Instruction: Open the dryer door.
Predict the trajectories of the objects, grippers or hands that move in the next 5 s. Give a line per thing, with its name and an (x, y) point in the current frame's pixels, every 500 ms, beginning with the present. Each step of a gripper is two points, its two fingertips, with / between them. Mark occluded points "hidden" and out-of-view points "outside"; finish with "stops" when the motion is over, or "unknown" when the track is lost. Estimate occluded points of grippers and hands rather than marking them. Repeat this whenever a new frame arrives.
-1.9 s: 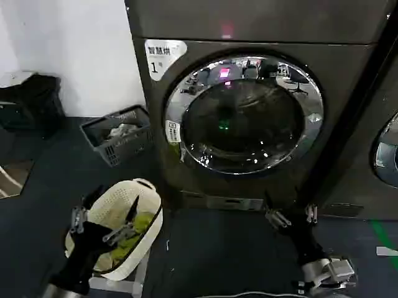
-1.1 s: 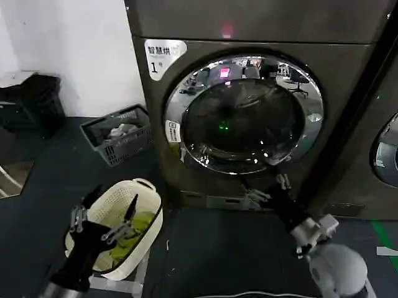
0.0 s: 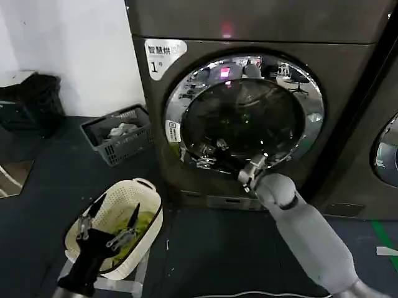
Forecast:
round chrome-rimmed dryer door: (244, 115) (244, 115) (244, 117) (244, 118) (243, 123) (246, 137) (255, 152) (268, 165) (284, 178) (303, 188) (330, 190)
left gripper: (106, 193)/(139, 202) (106, 194)/(139, 204) (106, 193)/(138, 204) (107, 191)/(136, 202) (107, 187)/(134, 197) (116, 175)/(137, 185) (133, 162)/(150, 175) (175, 166)/(189, 182) (220, 171)/(232, 191) (263, 176)/(274, 201) (298, 183)/(311, 212)
right gripper: (185, 152)/(205, 135) (174, 148)/(192, 133) (169, 150)/(185, 134) (166, 157)/(181, 137) (164, 168)/(178, 143) (184, 206)/(188, 171) (211, 241)/(211, 204) (236, 250)/(234, 212) outside outside outside

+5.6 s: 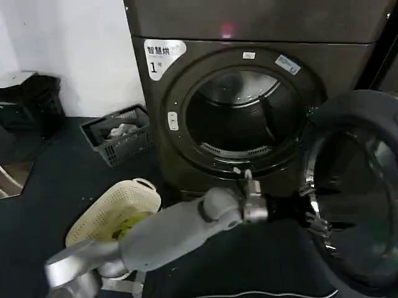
round chrome-rimmed dryer door: (363, 192) (375, 185) (379, 175) (381, 171) stops
left gripper: (341, 192)/(356, 225) (349, 180)/(369, 211) (343, 168)/(363, 194) (319, 159)/(340, 183) (284, 153)/(306, 176) (248, 147)/(271, 169) (195, 163)/(210, 188) (135, 190)/(143, 215) (97, 202)/(100, 229) (84, 209)/(86, 236) (81, 210)/(83, 237)

